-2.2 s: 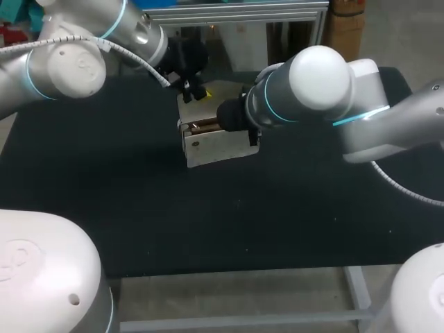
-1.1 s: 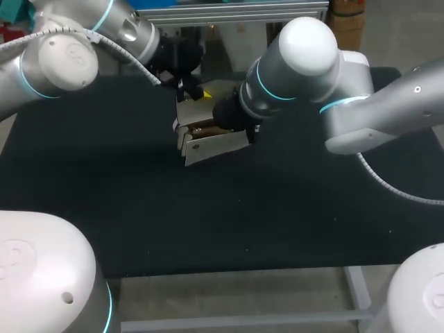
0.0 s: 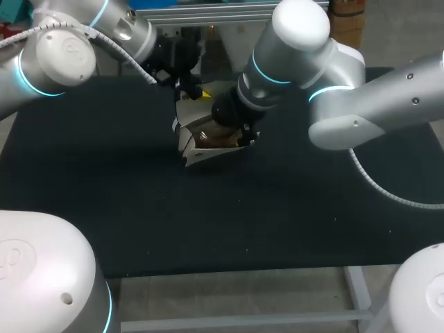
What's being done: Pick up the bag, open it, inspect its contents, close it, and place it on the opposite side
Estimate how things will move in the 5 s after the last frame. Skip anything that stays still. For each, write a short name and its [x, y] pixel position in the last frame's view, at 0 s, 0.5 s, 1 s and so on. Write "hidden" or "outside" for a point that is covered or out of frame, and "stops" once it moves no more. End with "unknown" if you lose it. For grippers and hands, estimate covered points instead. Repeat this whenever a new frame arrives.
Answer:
white handbag: [214, 127] [214, 127] [214, 127] [216, 128] [218, 128] [220, 129] [221, 129] [220, 133] [221, 136] [222, 140] [220, 143]
robot's left gripper: [205, 93] [205, 93] [205, 92] [205, 93] [205, 93] [209, 96] [210, 95] [209, 92] [210, 95] [210, 102] [210, 107]
robot's right gripper: [233, 127] [233, 127] [233, 126] [233, 126] [233, 121] [234, 110] [237, 108] [244, 103] [248, 107] [251, 113] [250, 119]

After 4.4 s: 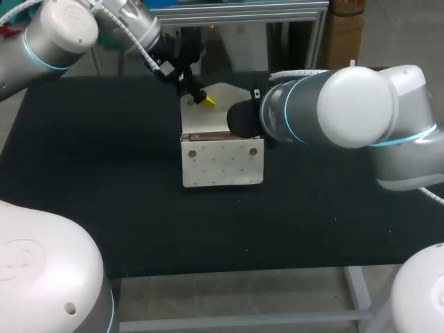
white handbag: [222, 139] [221, 143] [219, 146] [220, 151] [221, 157] [222, 162] [222, 167] [222, 170] stops
robot's left gripper: [209, 101] [210, 106] [207, 111] [208, 117] [209, 126] [210, 128] [212, 135] [215, 140] [216, 141] stops
robot's right gripper: [250, 112] [251, 117] [249, 133] [246, 157] [247, 155] [245, 168] [249, 189] [252, 191] [248, 190] stops

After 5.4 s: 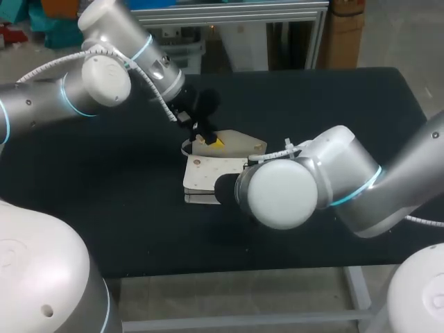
robot's left gripper: [219, 141] [222, 152] [218, 166] [216, 161] [213, 154] [213, 161] [212, 171] [213, 163] [209, 160] [212, 158] [212, 169]

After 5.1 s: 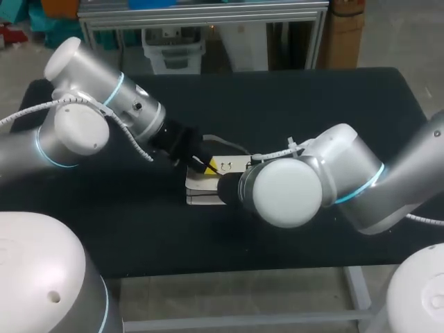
robot's left gripper: [212, 168] [213, 165] [207, 157] [217, 161] [213, 160] [205, 154] [193, 145] [190, 142] [188, 136] [176, 133] [175, 131]
robot's right gripper: [250, 185] [250, 184] [250, 184] [250, 184] [249, 184] [247, 182] [261, 170] [278, 164] [276, 160] [281, 147] [294, 140]

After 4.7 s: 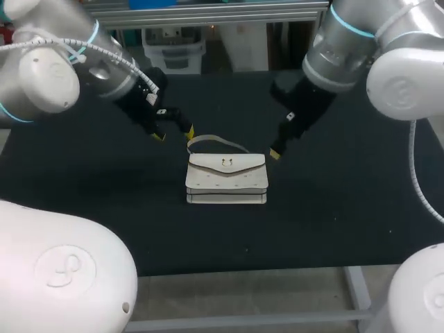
robot's left gripper: [174, 132] [175, 130] [181, 131] [182, 140] [179, 146] [183, 153] [182, 159] [188, 160] [188, 160] [193, 159] [194, 163]
robot's right gripper: [287, 143] [295, 139] [292, 137] [304, 151] [309, 154] [296, 157] [281, 162] [273, 165] [266, 164] [262, 163] [262, 164]

